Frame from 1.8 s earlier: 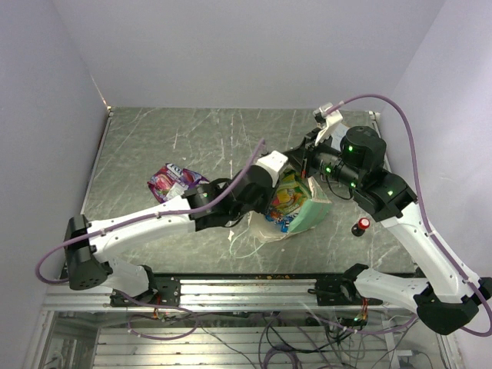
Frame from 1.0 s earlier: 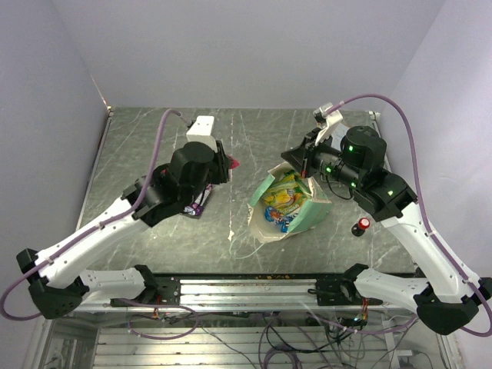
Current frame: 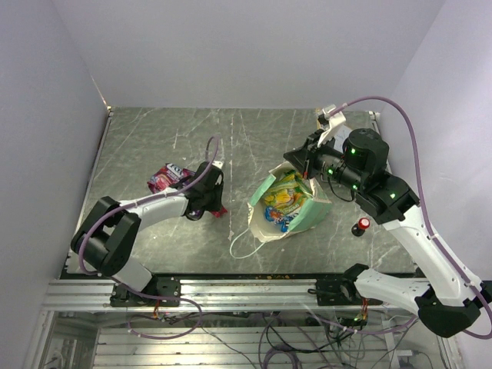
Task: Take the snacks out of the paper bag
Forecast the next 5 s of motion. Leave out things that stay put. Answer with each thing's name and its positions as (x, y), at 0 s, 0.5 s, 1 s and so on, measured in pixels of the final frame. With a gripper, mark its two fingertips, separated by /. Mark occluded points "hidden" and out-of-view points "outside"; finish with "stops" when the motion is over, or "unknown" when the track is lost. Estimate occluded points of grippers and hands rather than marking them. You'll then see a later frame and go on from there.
green-yellow Fox's candy bag: (285, 194) (285, 194) (286, 194) (288, 194) (290, 194) (291, 194) (291, 196) (286, 205) (282, 213) (294, 202) (253, 159)
blue M&M's packet: (279, 218) (279, 218) (279, 219) (281, 219) (282, 219) (284, 219) (284, 220) (281, 229) (281, 231) (283, 224) (279, 214)
robot's left gripper: (214, 205)/(221, 207) (200, 189)/(220, 191) (248, 188)/(267, 197) (286, 202)/(293, 208) (277, 183)/(299, 194) (278, 174)/(302, 182) (288, 181)/(290, 181) (285, 184)/(286, 184) (285, 186)/(285, 186) (291, 179)/(291, 179) (243, 120)/(244, 120)
robot's right gripper: (284, 154)/(284, 154) (284, 155)/(284, 155) (282, 156)/(282, 156) (282, 156)/(282, 156) (282, 156)/(282, 156) (285, 153)/(285, 153) (286, 153)/(286, 153) (285, 153)/(285, 153) (288, 153)/(288, 153) (306, 147)/(306, 147) (314, 144)/(314, 144)

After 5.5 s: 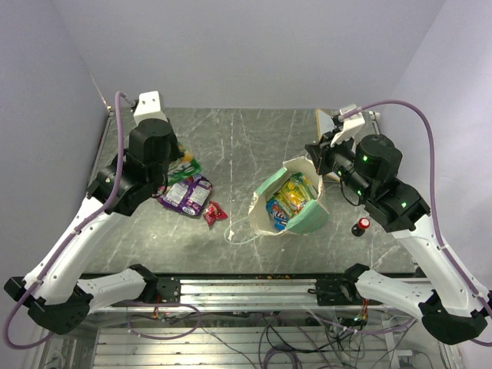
green paper bag: (291, 199) (291, 206) (291, 206) (291, 205) (291, 204) (290, 203) (297, 195) (282, 201) (281, 206) (285, 190) (286, 171)
green-yellow Fox's candy bag: (178, 166) (173, 186) (181, 189) (185, 187) (190, 188) stops
green-yellow Fox's candy bag: (294, 194) (292, 203) (291, 203) (290, 203) (289, 201) (288, 200) (299, 188) (284, 186) (274, 195) (283, 191) (283, 167)
green-white candy bag: hidden hidden hidden hidden hidden hidden hidden hidden (283, 198) (290, 190) hidden
blue M&M's packet: (277, 214) (281, 226) (281, 227) (280, 226) (280, 225) (278, 223) (282, 208) (274, 208) (284, 219) (290, 215) (276, 192)
robot's left gripper: (171, 136)/(171, 136) (169, 159)/(170, 159) (169, 173)/(169, 173) (169, 179)/(168, 179) (168, 188)/(160, 174) (159, 195)/(151, 169) (167, 188)/(174, 162) (183, 181)/(192, 159) (201, 181)/(214, 165) (225, 184)/(241, 174) (229, 178)/(247, 171)
robot's right gripper: (307, 145)/(307, 145) (304, 147)/(304, 147) (305, 148)/(305, 148) (305, 148)/(305, 148) (305, 148)/(305, 148) (304, 150)/(304, 150) (318, 134)/(318, 134) (286, 145)/(286, 145) (263, 175)/(263, 175) (283, 142)/(283, 142) (293, 105)/(293, 105)

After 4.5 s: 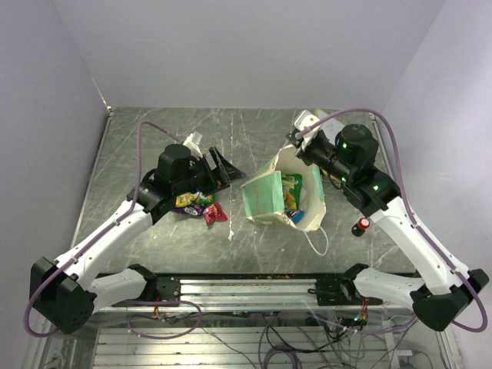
green paper bag: (285, 190) (286, 170) (275, 186) (275, 196) (271, 201) (271, 204) (270, 204) (269, 204) (269, 201) (275, 201) (280, 201)
green-yellow Fox's candy bag: (283, 191) (283, 166) (268, 177) (271, 185) (267, 191) (266, 193) (267, 192) (266, 191) hidden hidden (286, 196)
green-white candy bag: (290, 190) hidden hidden hidden hidden hidden hidden hidden hidden hidden (291, 200)
blue M&M's packet: (291, 215) (275, 192) (274, 196) (275, 201) (271, 205) (271, 207) (271, 207) (271, 207) hidden (275, 215) (277, 222)
robot's left gripper: (229, 184)/(245, 175) (229, 177)/(247, 171) (228, 191)/(245, 184) (249, 204)/(264, 206) (271, 233)/(283, 243) (269, 222)/(278, 227) (271, 206)/(280, 210) (265, 195)/(281, 201) (265, 185)/(289, 192) (276, 191)/(279, 193) (290, 198)/(292, 200)
robot's right gripper: (288, 134)/(288, 134) (290, 106)/(290, 106) (267, 165)/(267, 165) (261, 170)/(261, 170) (246, 184)/(246, 184) (255, 180)/(255, 180) (261, 172)/(261, 172) (265, 175)/(265, 175) (269, 174)/(269, 174) (277, 161)/(277, 161) (281, 154)/(281, 154)

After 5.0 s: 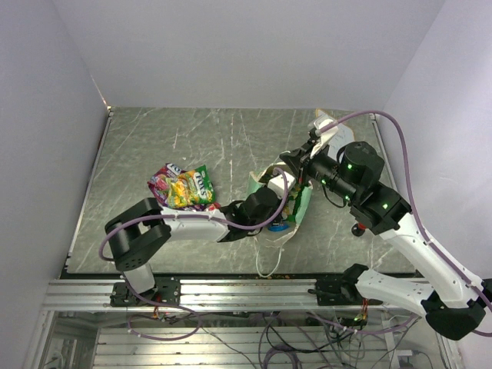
green paper bag: (280, 201) (288, 200) (290, 201) (292, 201) (294, 203) (294, 198) (289, 183) (280, 188) (274, 203) (273, 207) (274, 211)
green-yellow Fox's candy bag: (286, 196) (294, 190) (293, 164) (230, 131) (192, 158) (180, 179) stops
green-white candy bag: (291, 200) (293, 199) (293, 197) (294, 197) (295, 198) (297, 192) (300, 175) (281, 187) (278, 197) (278, 200) (277, 204)
blue M&M's packet: (277, 222) (283, 217) (283, 211) (289, 216) (293, 218) (293, 209) (285, 183) (272, 203) (271, 208) (271, 211) (274, 215)
robot's left gripper: (287, 200)/(289, 201) (298, 193)/(299, 195) (297, 176)/(298, 178) (244, 123)/(246, 124) (188, 140)/(190, 140) (183, 169)/(185, 169) (187, 175)/(189, 175) (178, 169)/(204, 170) (195, 157)/(218, 154) (233, 195)/(249, 203) (276, 226)/(280, 229)
robot's right gripper: (281, 154)/(281, 154) (290, 150)/(290, 150) (306, 141)/(306, 141) (311, 144)/(311, 144) (307, 146)/(307, 146) (313, 135)/(313, 135) (316, 127)/(316, 127) (276, 165)/(276, 165) (258, 186)/(258, 186) stops

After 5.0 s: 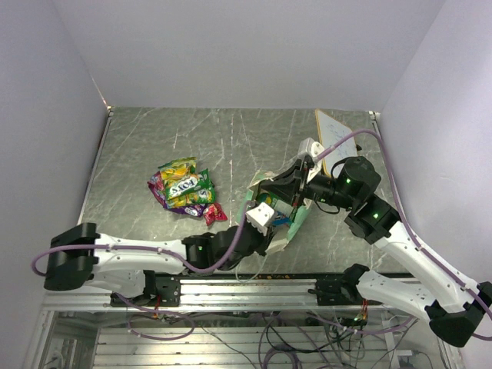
green paper bag: (274, 211) (274, 213) (277, 215) (277, 215) (274, 203) (276, 206) (278, 204) (288, 201) (287, 198) (283, 194) (302, 199)
green-white candy bag: (277, 204) (278, 206) hidden hidden hidden (284, 204) (289, 201) (304, 191) (305, 186) (302, 168) (301, 168)
blue M&M's packet: (274, 215) (269, 214) hidden hidden hidden (271, 224) (269, 226) (271, 220) (271, 216) (274, 211) (295, 203)
teal snack packet: hidden hidden hidden hidden hidden (278, 218) (278, 219) (280, 213) (279, 208) (281, 198) (300, 195)
robot's left gripper: (277, 226)/(280, 228) (282, 218)/(285, 220) (279, 199)/(295, 209) (270, 192)/(294, 204) (275, 189)/(284, 194) (276, 197)/(278, 199) (284, 198)/(286, 199) (298, 186)/(300, 188) (300, 187)/(302, 189) (305, 167)/(307, 169) (294, 161)/(295, 163)
robot's right gripper: (260, 185)/(260, 185) (262, 182)/(262, 182) (264, 177)/(264, 177) (264, 179)/(264, 179) (268, 176)/(268, 176) (280, 161)/(280, 161) (290, 151)/(290, 151) (301, 135)/(301, 135) (299, 132)/(299, 132) (307, 139)/(307, 139) (310, 141)/(310, 141)

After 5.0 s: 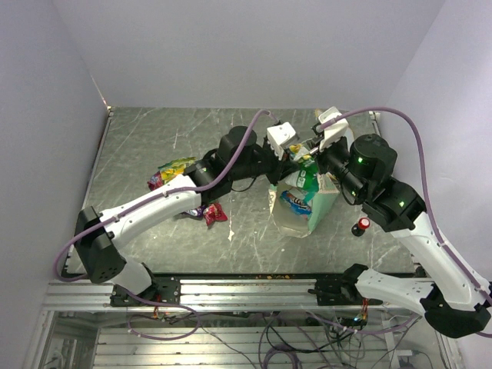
green paper bag: (303, 199) (289, 190) (288, 189) (293, 190) (308, 197) (308, 200) (290, 196) (294, 182) (279, 155) (242, 158) (245, 167)
green-yellow Fox's candy bag: (183, 179) (183, 179) (183, 179) (184, 180) (189, 183) stops
green-white candy bag: (303, 169) (242, 125) (209, 138) (176, 177) (182, 177) stops
blue M&M's packet: (295, 203) (278, 202) (278, 200) (285, 200) (302, 214) (303, 216) (288, 219) (285, 205) (280, 151) (248, 163) (246, 170)
teal snack packet: (300, 195) (294, 196) (295, 195) (300, 194) (311, 194) (311, 196) (292, 201) (294, 196) (286, 150) (253, 156) (251, 162)
robot's left gripper: (300, 163)/(301, 166) (248, 129)/(250, 131) (179, 134)/(182, 134) (175, 167)/(177, 167) (181, 175)/(193, 176) (174, 165)/(201, 166) (177, 153)/(206, 153) (194, 149)/(221, 145) (198, 160)/(222, 155) (199, 174)/(221, 164) (208, 188)/(224, 175)
robot's right gripper: (308, 141)/(308, 141) (318, 144)/(318, 144) (321, 141)/(321, 141) (326, 134)/(326, 134) (339, 134)/(339, 134) (348, 125)/(348, 125) (281, 167)/(281, 167) (305, 132)/(305, 132) (301, 97)/(301, 97) (265, 147)/(265, 147) (250, 174)/(250, 174)

